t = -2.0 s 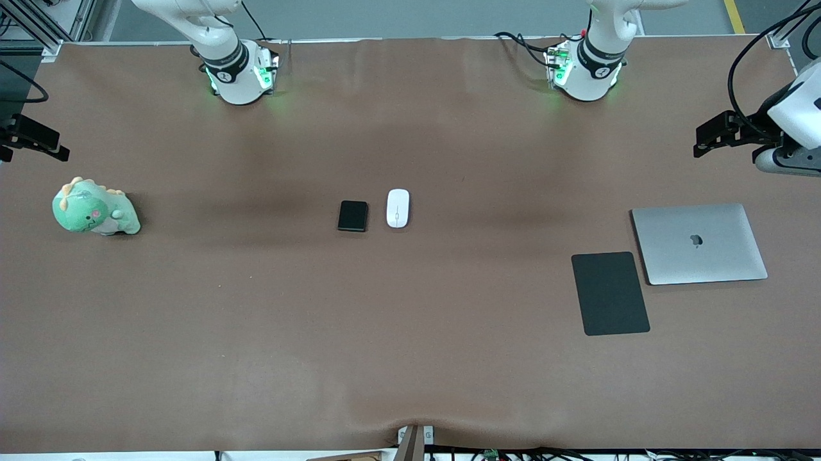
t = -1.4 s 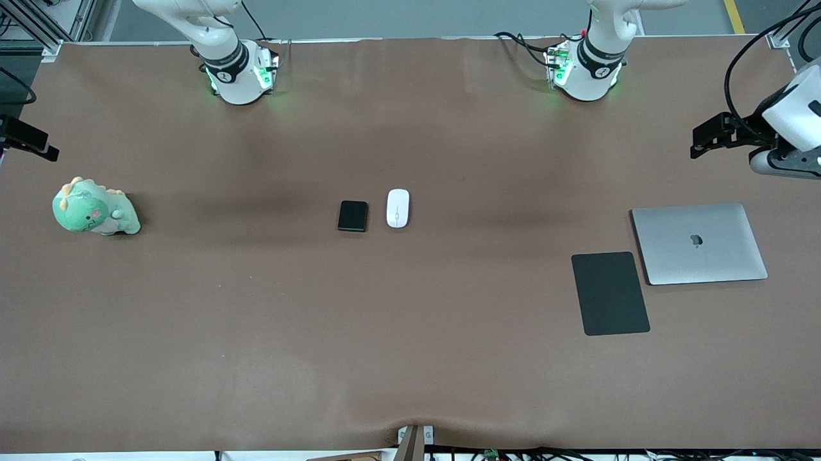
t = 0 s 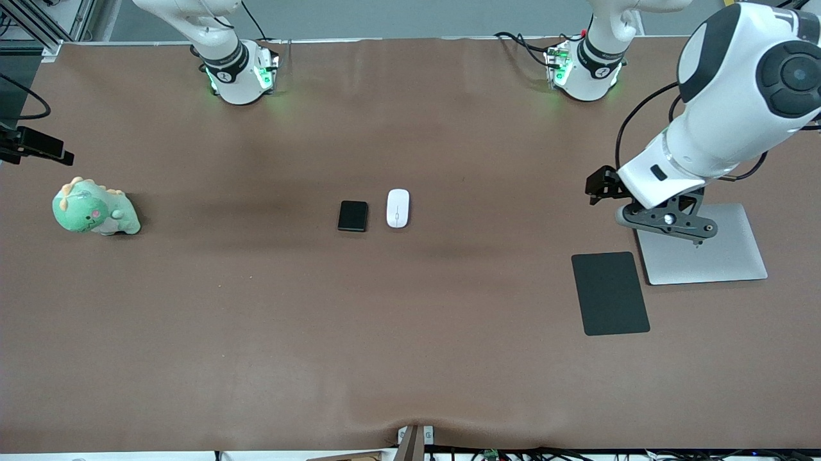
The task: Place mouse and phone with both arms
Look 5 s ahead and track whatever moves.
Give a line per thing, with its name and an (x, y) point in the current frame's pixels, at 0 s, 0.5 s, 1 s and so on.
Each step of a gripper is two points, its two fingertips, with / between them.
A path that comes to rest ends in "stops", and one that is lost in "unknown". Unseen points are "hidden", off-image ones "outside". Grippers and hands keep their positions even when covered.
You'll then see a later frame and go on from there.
robot's left gripper: (594, 201)/(643, 211) (536, 200)/(584, 207) (436, 180)/(479, 182) (391, 198)/(428, 195) (376, 203)/(411, 200) (378, 202)/(411, 200) (379, 206)/(411, 204) (380, 204)/(411, 202) (385, 208)/(409, 206) (388, 219)/(410, 217) (442, 238)/(465, 235)
robot's right gripper: (22, 159)/(71, 160) (24, 161)/(72, 162) (26, 166)/(73, 167) (8, 150)/(56, 153) (15, 199)/(62, 203) (5, 220)/(54, 224) (23, 225)/(72, 227) (37, 222)/(85, 222) (76, 211)/(120, 209) (156, 212)/(199, 214) (223, 216)/(262, 217)

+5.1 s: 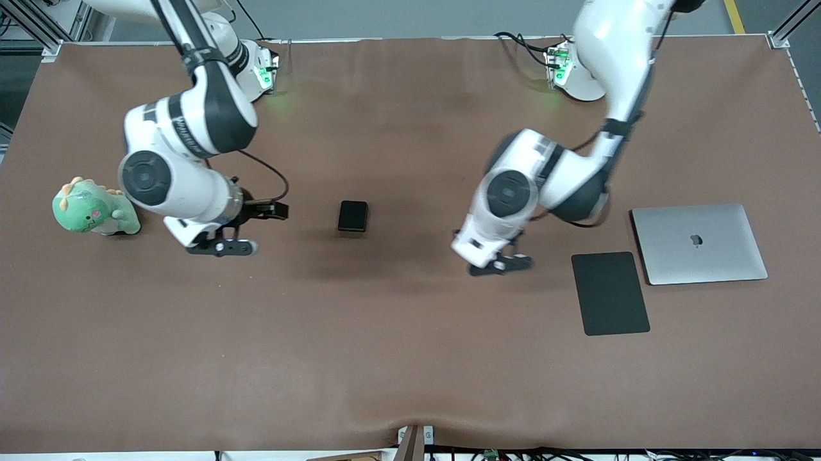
white computer mouse: hidden (584, 260) (598, 271) (611, 282) stops
small black phone: (353, 215) (353, 215) (353, 215) (353, 215) (353, 215) (353, 215) (348, 216) (328, 221) (273, 221) (221, 217) (184, 215)
robot's left gripper: (468, 243)/(493, 240) (571, 263)/(597, 259) (606, 270)/(629, 268) (606, 282)/(628, 280) (600, 290)/(622, 287) (599, 291)/(632, 287) (636, 261)/(676, 257) (659, 217)/(706, 214) (685, 171)/(739, 168) (707, 122)/(765, 121) (707, 116)/(765, 117)
robot's right gripper: (241, 215)/(280, 215) (277, 218)/(314, 220) (303, 222)/(337, 223) (324, 222)/(356, 223) (331, 217)/(362, 219) (336, 217)/(367, 219) (340, 218)/(365, 221) (315, 220)/(340, 227) (252, 231)/(278, 235) (203, 227)/(227, 230) (167, 217)/(191, 218)

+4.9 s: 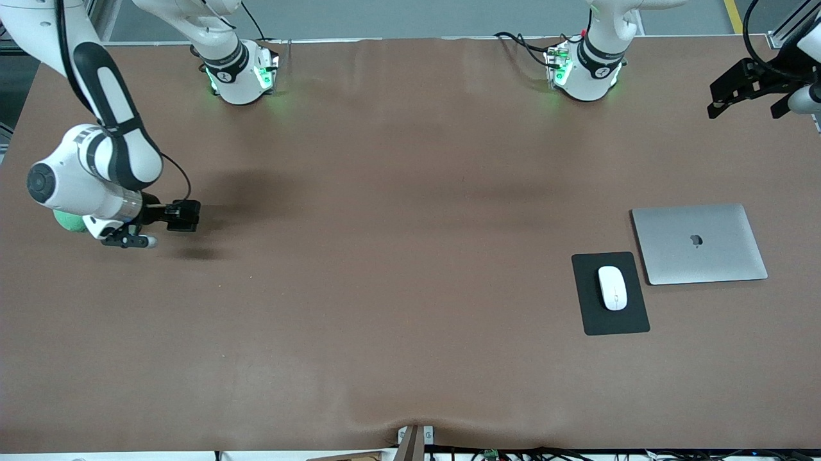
robot's left gripper: (712, 115)/(770, 114) (706, 129)/(765, 134) (705, 132)/(764, 139) (704, 130)/(763, 136) (704, 138)/(762, 144) (707, 149)/(765, 155) stops
robot's right gripper: (173, 219)/(197, 220) (173, 217)/(196, 217) (175, 218)/(200, 217) (163, 227)/(192, 225) (128, 245)/(160, 240) (80, 239)/(118, 231) (70, 208)/(107, 198) (30, 215)/(74, 200) outside/(36, 170) (19, 156)/(69, 147) (43, 143)/(90, 137)

